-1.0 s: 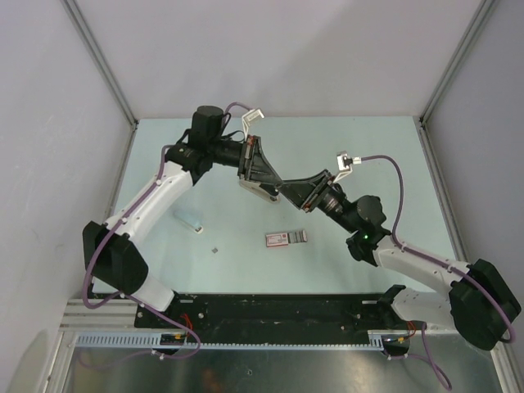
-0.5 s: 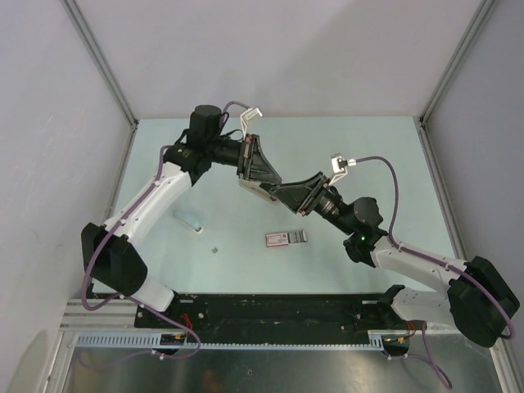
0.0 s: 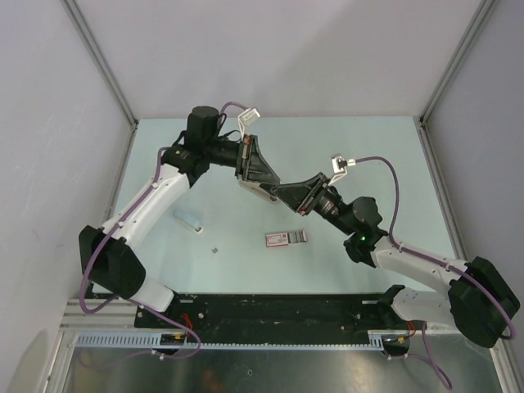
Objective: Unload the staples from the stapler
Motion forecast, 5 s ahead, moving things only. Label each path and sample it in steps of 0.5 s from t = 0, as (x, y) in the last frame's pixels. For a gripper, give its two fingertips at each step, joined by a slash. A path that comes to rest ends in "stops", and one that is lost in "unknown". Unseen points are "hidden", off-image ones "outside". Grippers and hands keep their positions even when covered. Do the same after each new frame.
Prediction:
robot's left gripper: (280, 181)/(280, 181) (279, 182)/(279, 185) (257, 170)/(266, 177) (238, 194)/(251, 203) (240, 197)/(252, 206) (242, 197)/(253, 207) (241, 197)/(253, 207) (241, 198)/(253, 208) (241, 198)/(253, 209) (244, 204)/(255, 217) (247, 224)/(253, 237)
robot's right gripper: (272, 187)/(273, 186) (274, 188)/(274, 187) (277, 222)/(279, 222) (295, 243)/(297, 242) (295, 241)/(297, 240) (295, 240)/(297, 239) (295, 240)/(298, 239) (294, 240)/(300, 239) (294, 240)/(301, 239) (307, 225)/(309, 225) (312, 233)/(314, 234)

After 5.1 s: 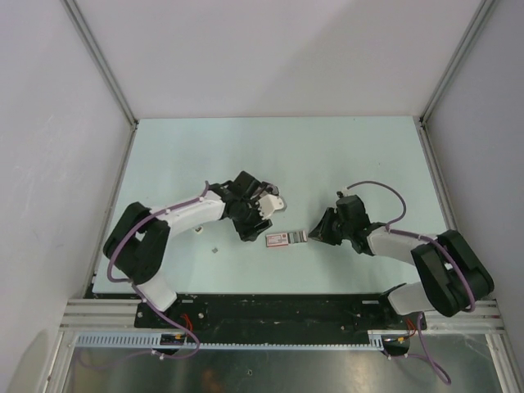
red and white staple box: (287, 238) (287, 238) (287, 238) (286, 238) (283, 239) (280, 240) (277, 241) stops
robot's left gripper: (250, 226)/(255, 239) (254, 228)/(259, 242) (255, 230)/(260, 244) (256, 229)/(260, 242) (259, 226)/(263, 240) (259, 227)/(263, 240) (259, 227)/(264, 240) (259, 227)/(264, 241) (259, 227)/(263, 241) (257, 225)/(262, 241) (208, 156)/(229, 178)
robot's right gripper: (309, 235)/(312, 236) (305, 236)/(307, 237) (306, 235)/(307, 236) (306, 234)/(307, 235) (302, 237)/(302, 237) (296, 241)/(296, 241) (289, 240)/(289, 241) (284, 241)/(287, 242) (282, 241)/(285, 242) (280, 239)/(291, 242) (293, 222)/(314, 226)

